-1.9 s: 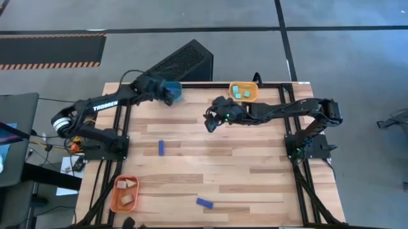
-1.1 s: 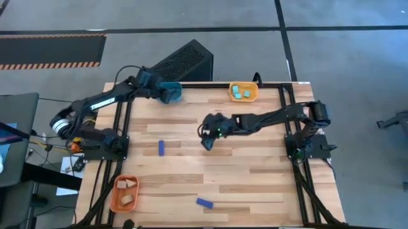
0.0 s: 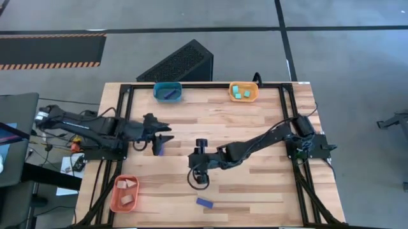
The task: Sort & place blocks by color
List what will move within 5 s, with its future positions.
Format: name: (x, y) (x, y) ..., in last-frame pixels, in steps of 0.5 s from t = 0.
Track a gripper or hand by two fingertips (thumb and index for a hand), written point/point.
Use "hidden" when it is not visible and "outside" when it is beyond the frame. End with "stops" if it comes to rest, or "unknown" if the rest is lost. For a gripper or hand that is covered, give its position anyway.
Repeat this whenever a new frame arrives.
blue rectangular block: (205, 203) (205, 203) (205, 203) (204, 199) (201, 189) (199, 179) hidden (194, 128) hidden hidden (172, 84)
robot's left gripper: (171, 129)/(173, 136) (179, 142)/(180, 148) (193, 173)/(193, 181) (195, 194)/(194, 204) (188, 190)/(188, 199) (188, 175)/(188, 183) (191, 148)/(189, 155) (190, 118)/(189, 125) (191, 114)/(191, 121) (190, 109)/(190, 113) (165, 82)/(167, 85)
robot's right gripper: (189, 168)/(189, 157) (202, 189)/(201, 178) (207, 208)/(208, 196) (205, 210)/(207, 199) (207, 207)/(209, 199) (206, 193)/(207, 188) (198, 154)/(200, 149) (196, 130)/(197, 126) (193, 123)/(194, 118) (194, 116)/(195, 111) (195, 116)/(199, 107)

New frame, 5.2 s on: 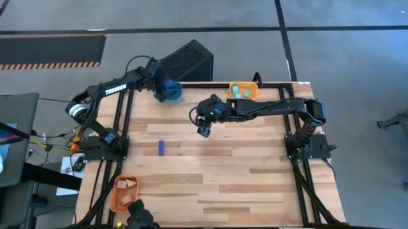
blue rectangular block: (166, 84) (165, 92) stops
blue rectangular block: (161, 148) (161, 148) (161, 148) (161, 148) (161, 148) hidden hidden hidden (164, 95) stops
robot's left gripper: (164, 86)/(166, 89) (160, 87)/(165, 93) (158, 115)/(164, 118) (160, 134)/(167, 136) (157, 146)/(164, 149) (160, 141)/(162, 143) (158, 111)/(159, 113) (162, 86)/(164, 89) (164, 82)/(168, 90) (185, 91)/(185, 92) (175, 116)/(175, 116)
robot's right gripper: (195, 120)/(199, 112) (196, 128)/(200, 121) (195, 127)/(200, 120) (207, 128)/(211, 121) (210, 131)/(213, 123) (212, 139)/(215, 131) (207, 138)/(211, 130) (215, 132)/(220, 125) (220, 114)/(226, 108) (233, 109)/(236, 104) (241, 125)/(241, 125)

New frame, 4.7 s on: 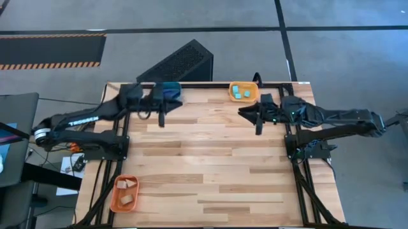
passerby's hand: outside outside outside outside outside outside outside (384, 116)/(371, 117) (350, 81)/(339, 82) (317, 19)/(309, 22) outside
robot's left gripper: (183, 102)/(183, 102) (173, 122)/(173, 122) (168, 125)/(168, 125) (165, 127)/(165, 127) (167, 137)/(167, 137) (162, 144)/(162, 144) (160, 130)/(160, 130) stops
robot's right gripper: (237, 113)/(238, 109) (244, 125)/(244, 125) (254, 129)/(254, 129) (258, 134)/(258, 134) (255, 137)/(255, 137) stops

